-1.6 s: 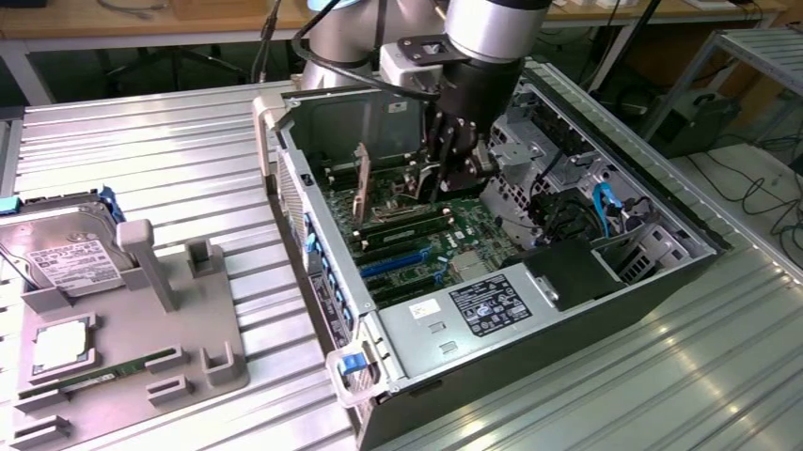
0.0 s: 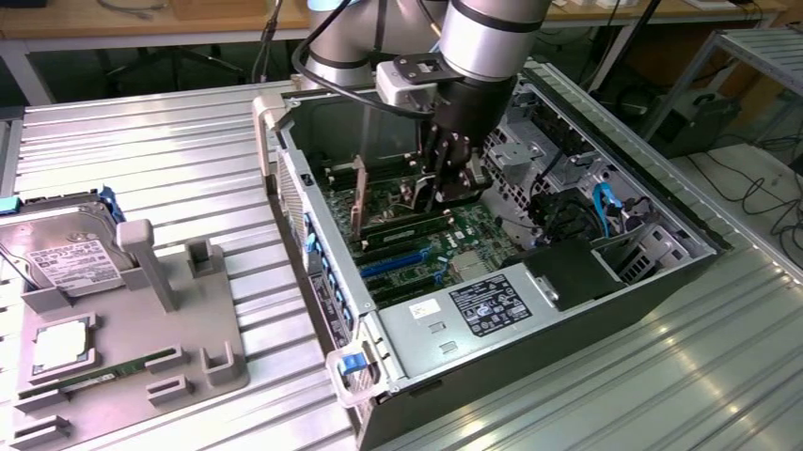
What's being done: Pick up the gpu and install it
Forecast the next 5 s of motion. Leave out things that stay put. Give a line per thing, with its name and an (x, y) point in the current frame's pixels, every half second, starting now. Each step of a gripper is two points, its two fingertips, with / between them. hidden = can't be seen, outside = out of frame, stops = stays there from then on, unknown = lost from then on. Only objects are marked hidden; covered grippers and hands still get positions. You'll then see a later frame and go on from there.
graphics card with metal bracket: (424, 188) (424, 188) (424, 188) (423, 191) (421, 194) (420, 197) (419, 200) (418, 203) (416, 207) stops
gripper: (429, 196)/(435, 208) (429, 197)/(435, 208) (429, 197)/(435, 208) (429, 197)/(435, 208) (428, 197)/(435, 208) (426, 200)/(432, 211) (422, 208)/(428, 219) (422, 209)/(428, 220) (421, 211)/(427, 222) (418, 215)/(424, 226) (417, 219)/(423, 229)

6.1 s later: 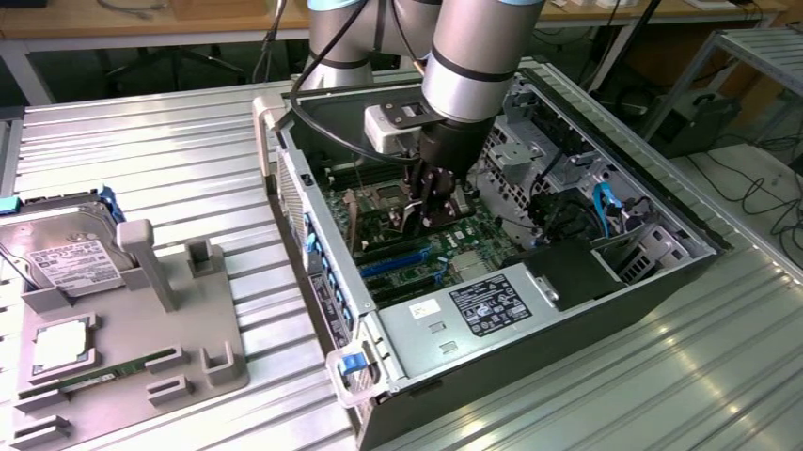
graphics card with metal bracket: (413, 215) (412, 215) (406, 220) (404, 223) (403, 225) (401, 227) (400, 229) stops
gripper: (416, 220)/(423, 231) (414, 221)/(421, 232) (412, 224)/(419, 235) (411, 227)/(417, 238) (410, 231)/(416, 242) (408, 235)/(414, 246) stops

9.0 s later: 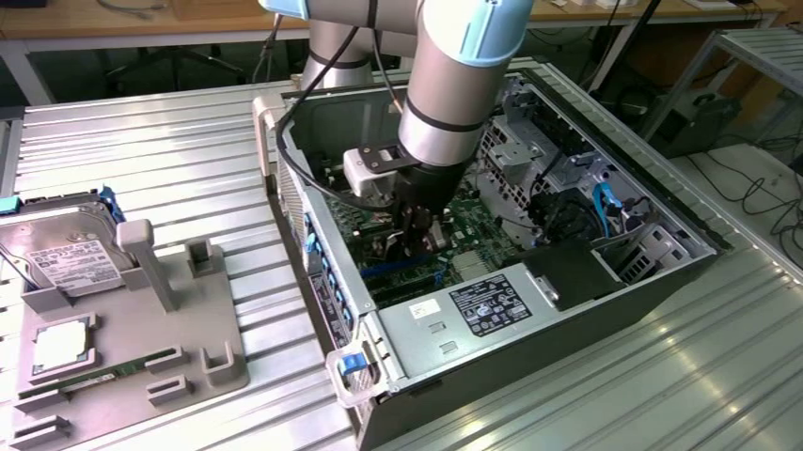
gripper: (399, 247)/(405, 258) (399, 249)/(405, 260) (398, 251)/(404, 261) (398, 251)/(404, 262) (397, 254)/(403, 265) (397, 255)/(403, 266) (397, 255)/(403, 266) (396, 253)/(404, 268) (398, 244)/(407, 259) (401, 233)/(410, 248) (405, 221)/(414, 237)

